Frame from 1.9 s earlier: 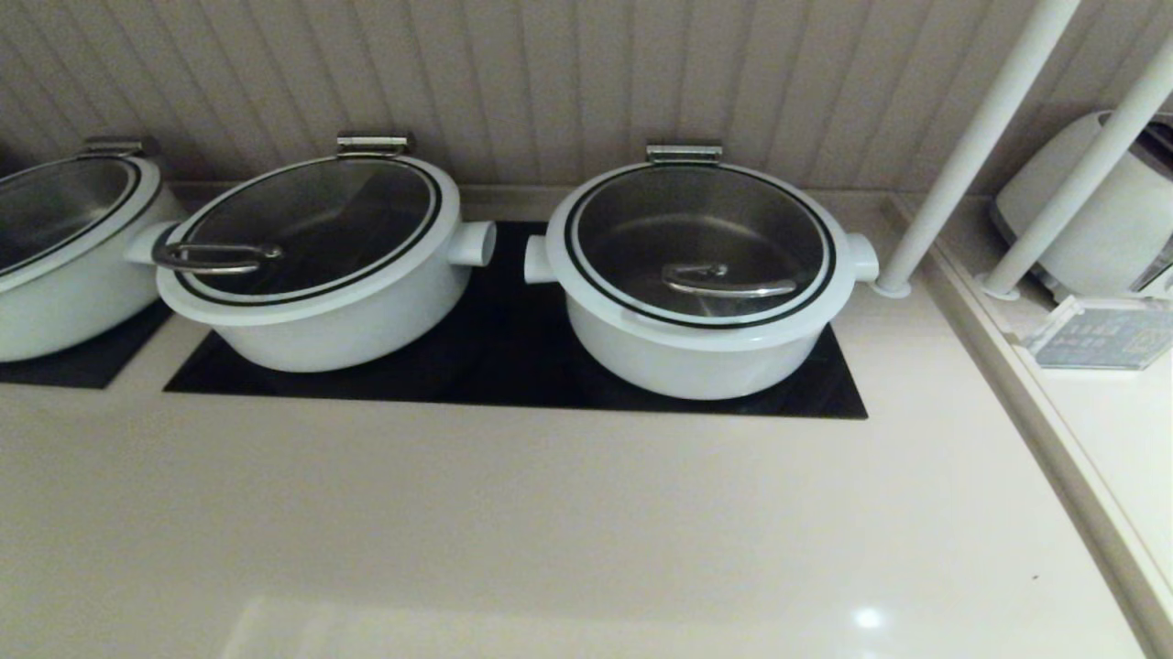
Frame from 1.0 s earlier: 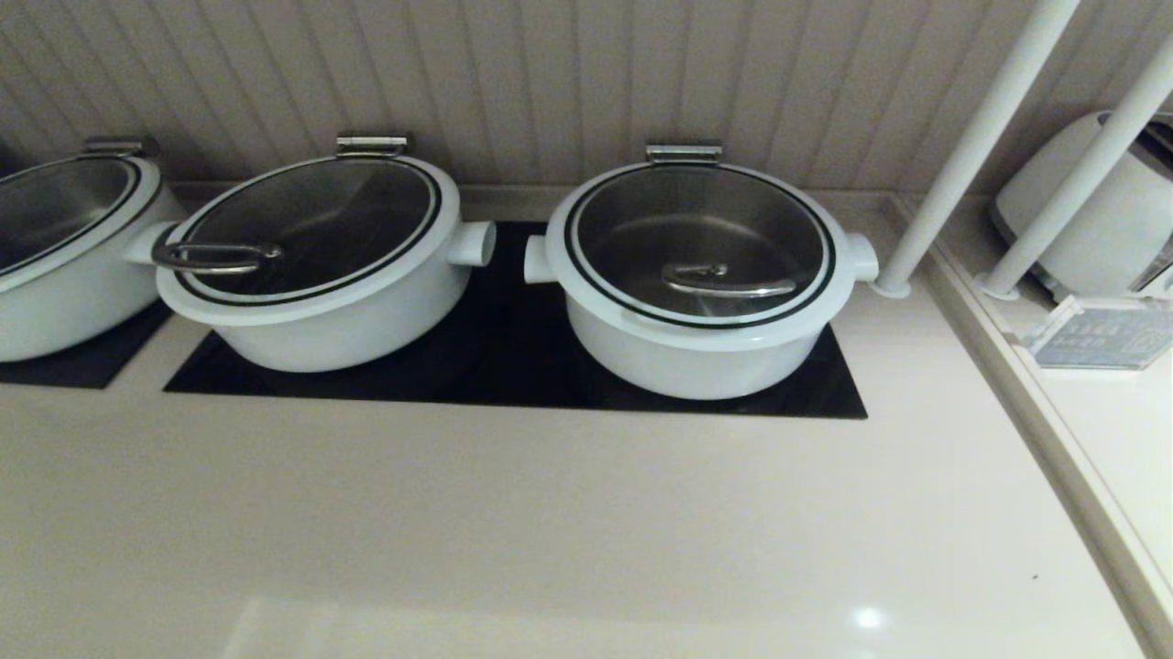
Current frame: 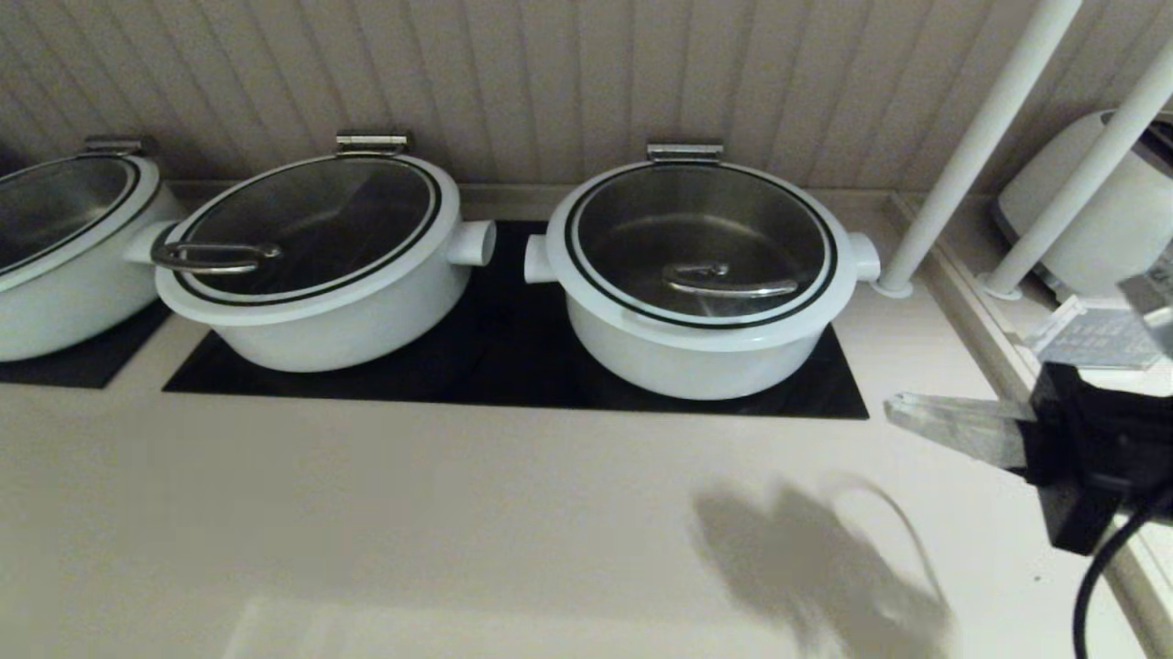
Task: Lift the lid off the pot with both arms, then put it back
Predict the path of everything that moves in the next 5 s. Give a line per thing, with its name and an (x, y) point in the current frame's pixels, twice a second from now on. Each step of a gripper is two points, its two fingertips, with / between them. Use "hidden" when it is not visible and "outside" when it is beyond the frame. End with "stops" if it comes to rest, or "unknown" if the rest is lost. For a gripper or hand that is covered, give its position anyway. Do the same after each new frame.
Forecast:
white-rimmed glass lid with metal handle: (700, 251) (700, 251) (700, 251) (700, 250) (702, 242) (703, 236) (704, 231) (704, 226) (704, 221) (705, 216) (707, 209)
robot's left gripper: outside outside outside outside outside outside outside outside outside outside (49, 626)/(54, 628)
robot's right gripper: (879, 398)/(879, 395) (769, 355)/(770, 353) (727, 313)/(728, 311) (721, 284)/(723, 283) (723, 257)/(726, 256) (732, 236)/(734, 234) (739, 222)/(742, 221) (748, 201)/(751, 200) (747, 190)/(750, 189) (747, 174)/(750, 173) (744, 158)/(747, 157)

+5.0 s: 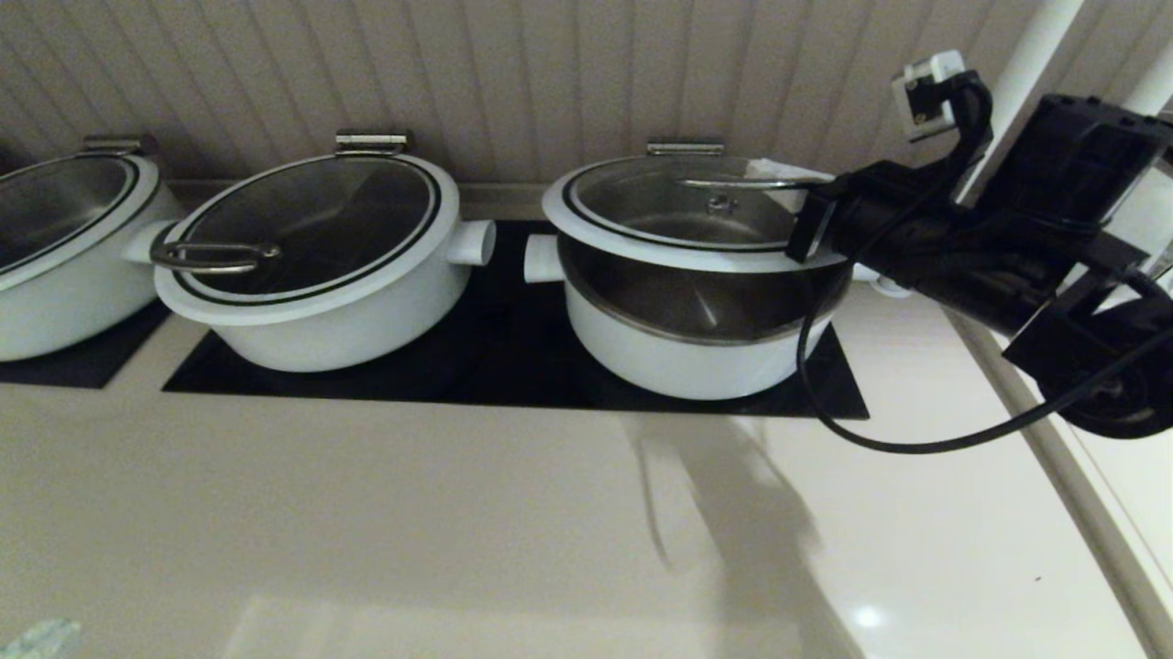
robot's left gripper: (49, 626)/(54, 628) (187, 371)/(191, 373) (436, 295)/(438, 297) (573, 299)/(576, 300) (595, 273)/(598, 274) (620, 228)/(623, 229) (624, 231)/(627, 232) stops
robot's right gripper: (744, 158)/(747, 157) (743, 159)/(746, 158) (743, 152)/(746, 151) (743, 154)/(746, 153) (751, 144)/(754, 143) (780, 151)/(783, 150) (855, 217)/(858, 216) (892, 365)/(894, 362) (839, 375)/(841, 373) (794, 329)/(796, 328) (781, 287)/(783, 286)

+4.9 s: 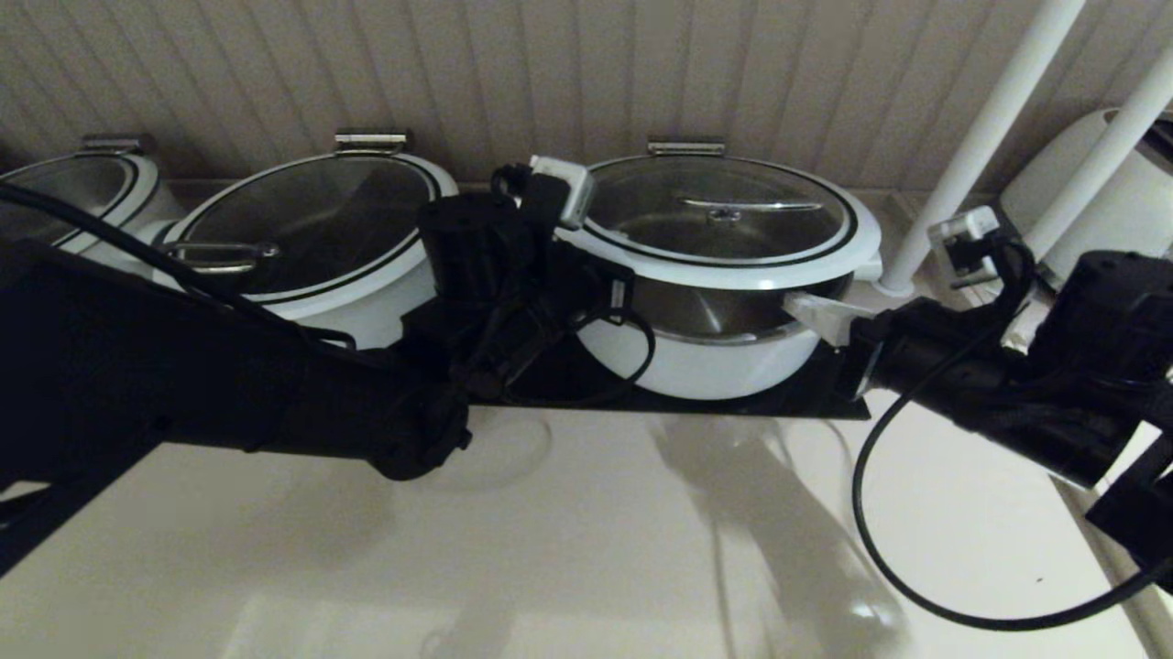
white-rimmed glass lid with metal handle: (711, 218) (713, 212) (715, 200) (719, 175) (720, 165) (722, 158) (723, 152) stops
robot's left gripper: (625, 235)/(628, 235) (626, 240)/(629, 241) (625, 246)/(628, 247) (609, 279)/(612, 280) (517, 307)/(520, 309) (272, 413)/(276, 414) outside outside outside outside outside
robot's right gripper: (781, 294)/(784, 293) (792, 248)/(795, 248) (796, 221)/(798, 220) (797, 186)/(800, 186) (797, 175)/(800, 174) (798, 169)/(801, 169) (800, 153)/(802, 152) (800, 143)/(803, 142) stops

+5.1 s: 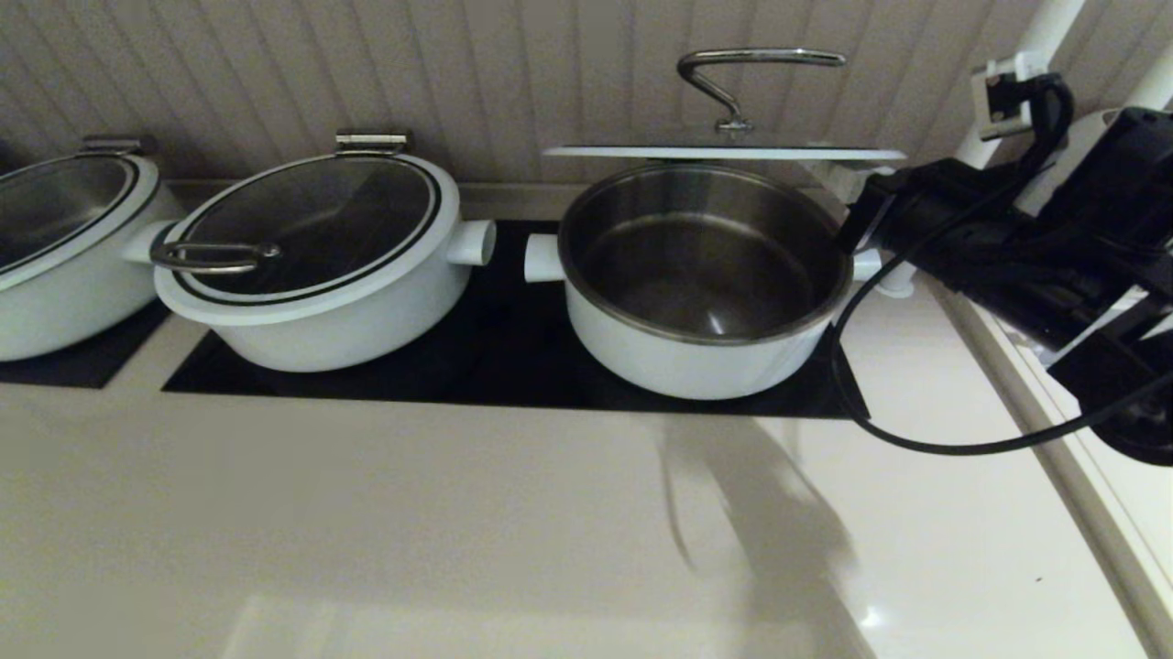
white-rimmed glass lid with metal handle: (724, 146) (726, 144) (727, 140) (729, 126) (729, 114) (729, 100) (731, 87) (732, 73) (735, 59) (737, 46) (740, 28)
robot's right gripper: (802, 142)/(805, 142) (802, 142)/(805, 141) (805, 136)/(808, 135) (819, 112)/(822, 111) (827, 102)/(830, 102) (836, 80)/(839, 79) (847, 66)/(850, 66) (854, 45)/(857, 45) (856, 23)/(859, 23) (874, 16)/(877, 15) outside

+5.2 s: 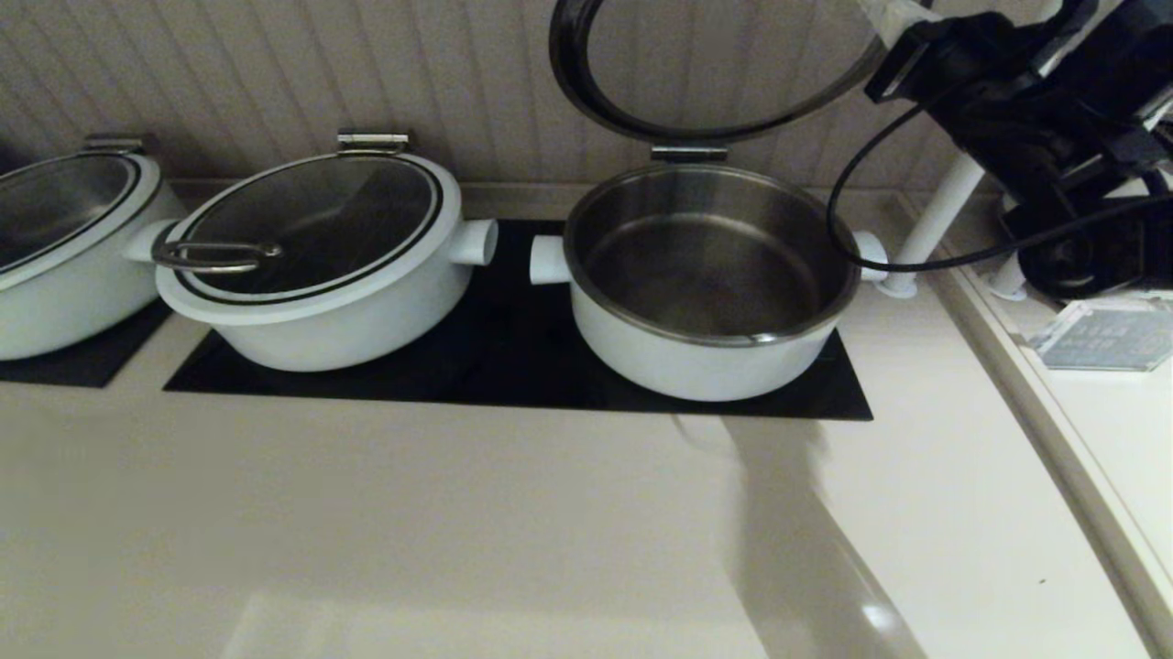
robot's right gripper: outside outside outside outside outside (902, 28)/(905, 27) (962, 21)/(965, 20) outside outside outside outside

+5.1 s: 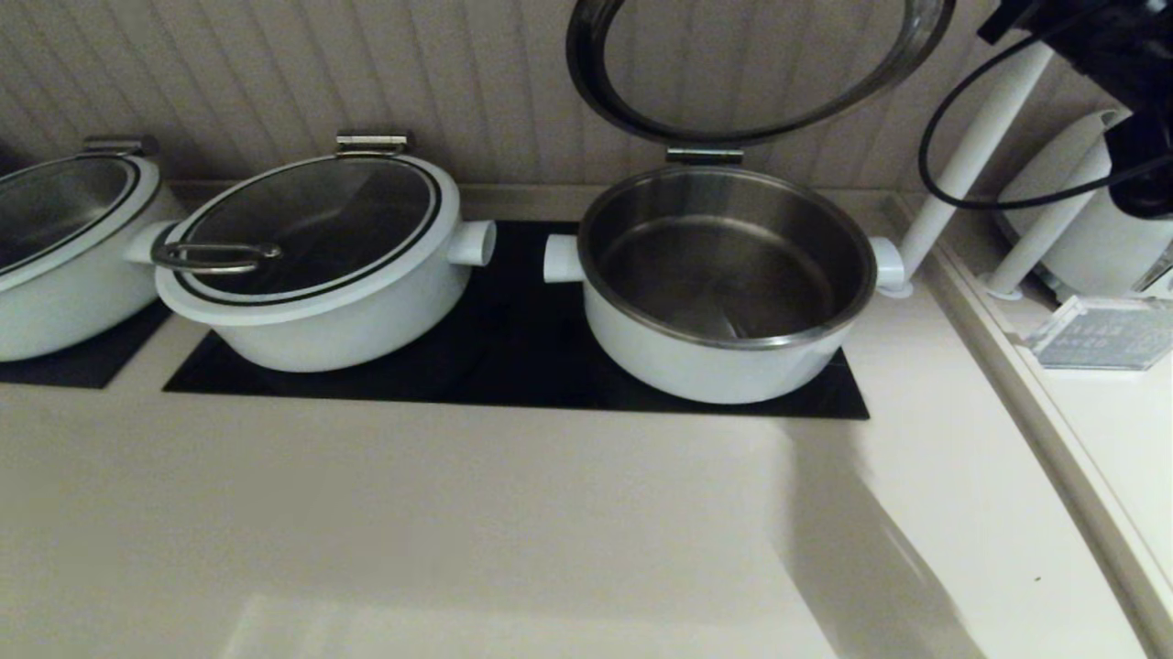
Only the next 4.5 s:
white-rimmed glass lid with metal handle: (761, 26) (761, 27) (761, 29) (759, 64) (757, 87) (753, 117) (748, 148) (743, 176) (737, 201) (731, 223)
robot's right gripper: outside outside outside outside outside (910, 59)/(912, 57) (894, 122)/(896, 119) (877, 176)/(879, 173) (865, 216)/(867, 213) (852, 253)/(853, 250)

